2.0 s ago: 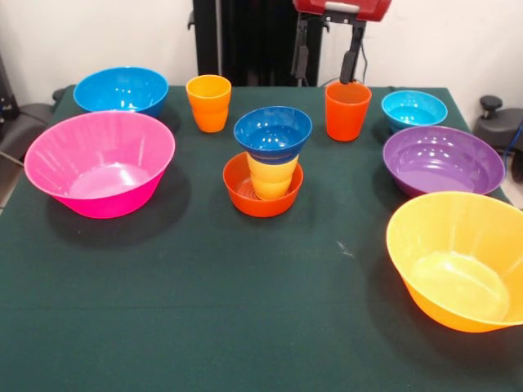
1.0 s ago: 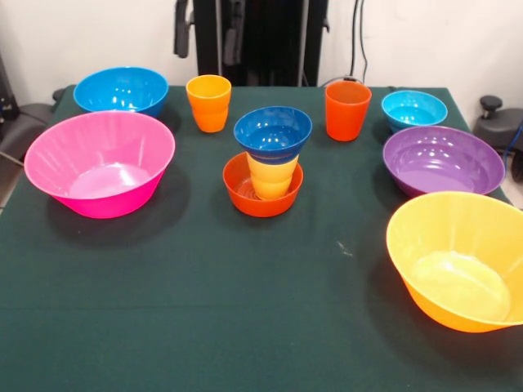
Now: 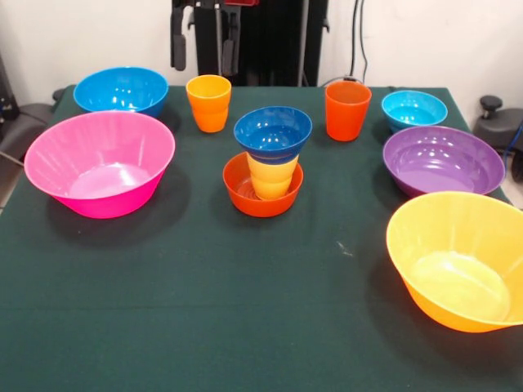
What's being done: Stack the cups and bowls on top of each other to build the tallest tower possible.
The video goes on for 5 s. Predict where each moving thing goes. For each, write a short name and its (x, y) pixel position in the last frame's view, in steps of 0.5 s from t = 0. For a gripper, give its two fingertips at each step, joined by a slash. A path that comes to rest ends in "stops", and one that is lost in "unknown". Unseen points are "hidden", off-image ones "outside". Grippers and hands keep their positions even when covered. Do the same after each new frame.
gripper: (224, 74)/(187, 70) (197, 94)/(163, 90) (200, 110)/(167, 106) (193, 116)/(163, 111) (181, 119)/(151, 114) (165, 121)/(137, 115) (146, 116)/(119, 110) (143, 110)/(117, 104) stops

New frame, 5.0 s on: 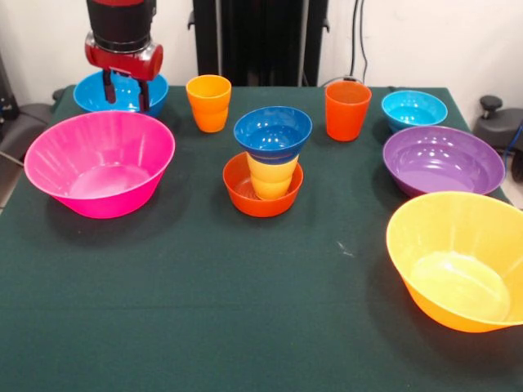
gripper: (142, 111)/(118, 105) (138, 107)/(113, 100) (134, 97)/(108, 90) (152, 98)/(124, 92) (185, 102)/(156, 98) (215, 101)/(187, 98) (243, 101)/(214, 99) (252, 97)/(225, 96) (245, 93)/(218, 90) (242, 89)/(216, 86) (239, 96)/(213, 93)

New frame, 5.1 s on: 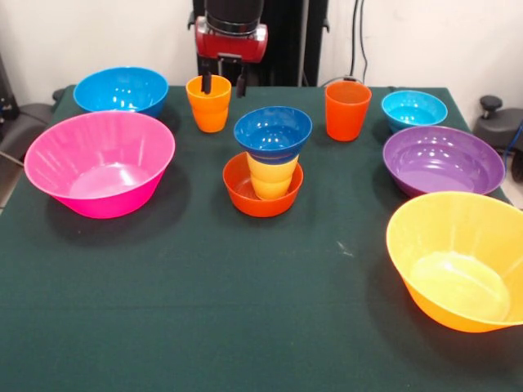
yellow-orange cup: (209, 103) (209, 103) (211, 102) (216, 98) (221, 95) (225, 94) (221, 96) (205, 98) (205, 98) (205, 96) (202, 86)
gripper: (239, 96)/(213, 94) (239, 95)/(215, 92) (247, 91)/(224, 89) (256, 93)/(234, 92) (261, 105)/(239, 105) (257, 102)/(235, 101) (250, 96)/(228, 94) (243, 93)/(221, 90) (241, 92)/(219, 90) (230, 91)/(224, 90) (224, 89)/(224, 89)

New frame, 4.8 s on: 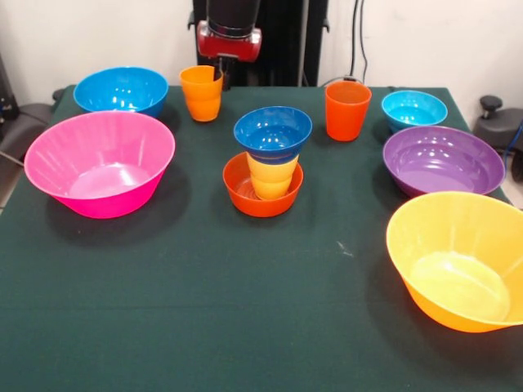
yellow-orange cup: (202, 92) (203, 77) (218, 51) (237, 57) (243, 76) (253, 88) (265, 91) (277, 99) (275, 110) (268, 115) (265, 117)
gripper: (225, 90)/(225, 90) (223, 79)/(223, 79) (243, 49)/(243, 49) (265, 53)/(265, 53) (272, 70)/(272, 70) (280, 86)/(280, 86) (294, 88)/(294, 88) (306, 92)/(306, 92) (304, 107)/(304, 107) (295, 114)/(295, 114) (292, 116)/(292, 116)

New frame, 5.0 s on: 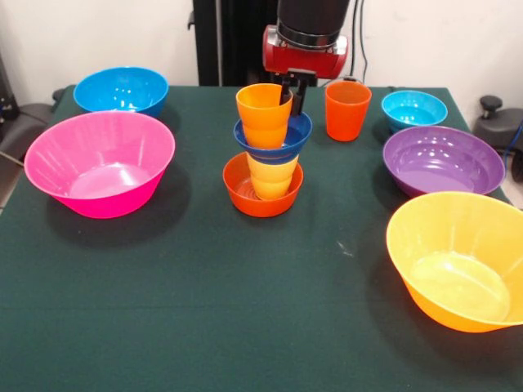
gripper: (292, 116)/(292, 116) (292, 115)/(292, 115) (294, 116)/(290, 115) (306, 117)/(277, 113) (306, 116)/(277, 113) (305, 106)/(275, 101) (312, 79)/(279, 74) (372, 39)/(339, 34) (434, 17)/(402, 15) (432, 41)/(403, 40) (426, 72)/(399, 71)

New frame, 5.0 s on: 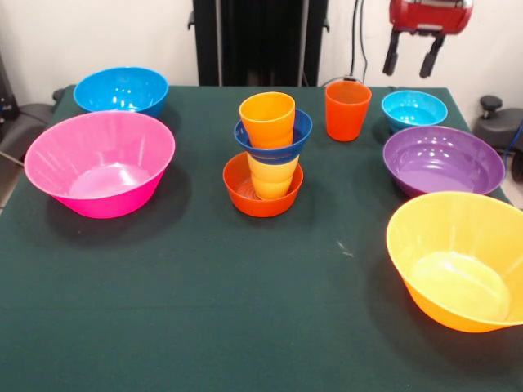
small light blue bowl: (413, 112) (413, 112) (413, 112) (413, 112) (413, 112) (413, 112) (413, 112) (413, 112) (413, 112) (413, 112) (400, 109)
gripper: (423, 77)/(397, 75) (404, 98)/(380, 95) (402, 105)/(378, 102) (408, 110)/(385, 106) (410, 111)/(386, 107) (416, 113)/(392, 109) (417, 113)/(393, 109) (416, 118)/(392, 114) (409, 119)/(386, 114) (397, 118)/(374, 114) (387, 121)/(365, 117)

